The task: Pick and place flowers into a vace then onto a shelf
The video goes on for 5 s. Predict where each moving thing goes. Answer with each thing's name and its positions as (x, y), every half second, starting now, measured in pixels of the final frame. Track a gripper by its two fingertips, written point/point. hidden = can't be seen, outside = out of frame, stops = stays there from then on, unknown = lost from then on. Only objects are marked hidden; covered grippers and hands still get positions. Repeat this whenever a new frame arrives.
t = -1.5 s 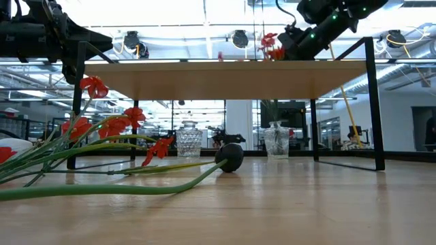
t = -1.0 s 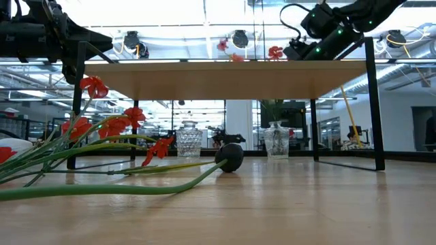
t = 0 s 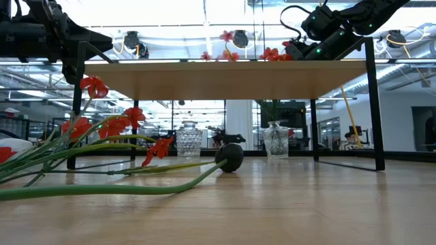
robot's left gripper: (113, 45)/(112, 40) (113, 45)/(112, 40) (113, 45)/(112, 40) (113, 45)/(112, 40) (113, 45)/(112, 40) (113, 45)/(112, 40) (108, 17)/(106, 11) (103, 15)/(101, 9) outside outside (221, 1)/outside
robot's right gripper: (277, 91)/(278, 93) (277, 93)/(283, 98) (282, 88)/(288, 94) (290, 95)/(296, 101) (300, 69)/(306, 77) (300, 25)/(302, 40) (322, 37)/(322, 37) (334, 59)/(334, 59) (346, 26)/(346, 26) (357, 22)/(356, 22) (357, 25)/(357, 26)

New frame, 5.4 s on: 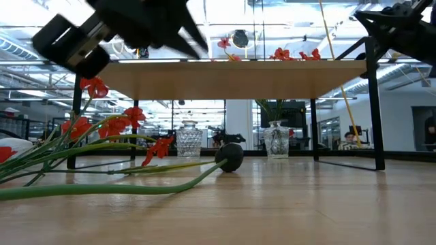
dark flower bud with green stem: (129, 182) (129, 182) (129, 182) (142, 181) (150, 180) hidden (186, 9) (185, 27) (192, 46) (198, 54) (195, 64)
robot's left gripper: (197, 57)/(204, 51) (195, 121)/(226, 94) (193, 177)/(227, 163) (182, 200)/(187, 199) (246, 68)/(247, 67) outside outside (189, 20)/(189, 20) (195, 42)/(195, 42) (202, 41)/(202, 41) (194, 47)/(194, 47)
robot's right gripper: (357, 33)/(357, 34) (354, 46)/(354, 46) (355, 48)/(355, 48) (354, 52)/(354, 52) (353, 58)/(353, 58) (353, 64)/(353, 64) (347, 75)/(347, 75) (338, 79)/(338, 79) (328, 92)/(328, 92) (329, 102)/(329, 102) (329, 102)/(329, 102)

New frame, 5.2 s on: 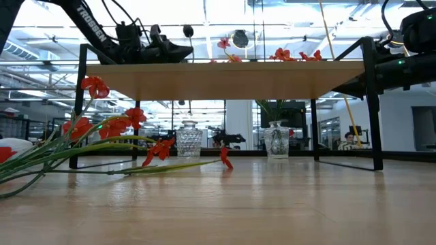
dark flower bud with green stem: (193, 69) (189, 84) (191, 99) (203, 106) stops
red flower bunch: (92, 144) (92, 144) (92, 144) (92, 144) (92, 144) (92, 144) (92, 144) (92, 144) (92, 144) (92, 145) (97, 153)
robot's left gripper: (194, 49)/(194, 49) (193, 64)/(193, 64) (194, 83)/(193, 83) (194, 110)/(194, 110) (195, 113)/(195, 112) (189, 108)/(192, 104) (186, 55)/(189, 39) (170, 22)/outside outside outside/(61, 82) outside/(61, 172)
robot's right gripper: (329, 102)/(329, 102) (329, 102)/(329, 102) (329, 102)/(329, 102) (329, 102)/(329, 103) (329, 106)/(329, 106) (328, 108)/(328, 108) (328, 108)/(328, 108) (329, 109)/(329, 110) (328, 110)/(328, 110) (328, 111)/(328, 111) (329, 119)/(329, 119)

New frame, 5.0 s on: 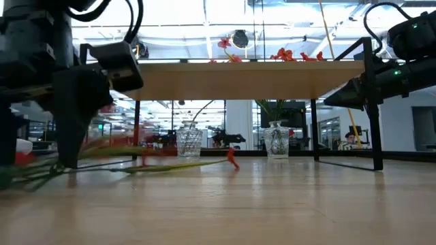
red flower bunch: (97, 153) (109, 132) (184, 48) (212, 9) (191, 21) (184, 52) (187, 69) (193, 82) (197, 89) stops
robot's left gripper: outside/(61, 172) (65, 179)/(70, 177) outside outside (188, 24)/(188, 24) (184, 62)/(185, 62) (186, 74)/(187, 74) (186, 85)/(186, 85) (192, 100)/(192, 100) (196, 99)/(199, 98) (194, 100)/(199, 98)
robot's right gripper: (329, 119)/(329, 119) (330, 128)/(330, 128) (331, 135)/(331, 135) (332, 139)/(332, 139) (333, 140)/(333, 141) (334, 144)/(334, 144) stops

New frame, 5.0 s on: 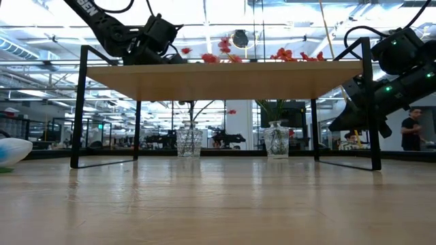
white tulip with green leaves: (8, 154) (8, 154) (8, 154) (8, 154) (8, 154) (8, 154) (8, 154) (8, 154) (4, 154) (36, 118) (94, 58)
robot's left gripper: (194, 100)/(199, 98) (187, 99)/(201, 93) (189, 86)/(205, 79) (172, 44)/(185, 26) (132, 38)/(150, 9) (18, 54)/(64, 22) outside outside outside (17, 103)/(18, 102) outside

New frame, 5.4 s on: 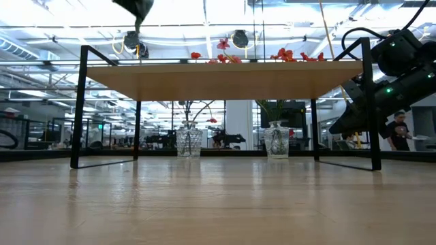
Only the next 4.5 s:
white tulip with green leaves: (140, 10) (178, 35) (189, 67) (193, 79) (196, 90) (196, 96) (194, 98) stops
robot's left gripper: (143, 19)/(144, 19) (180, 42)/(180, 42) (193, 69)/(193, 69) (196, 80)/(196, 80) (198, 101)/(199, 101) (202, 101)/(202, 101) (196, 99)/(198, 99) (195, 99)/(199, 97) (191, 98)/(203, 94) (196, 87)/(212, 80)

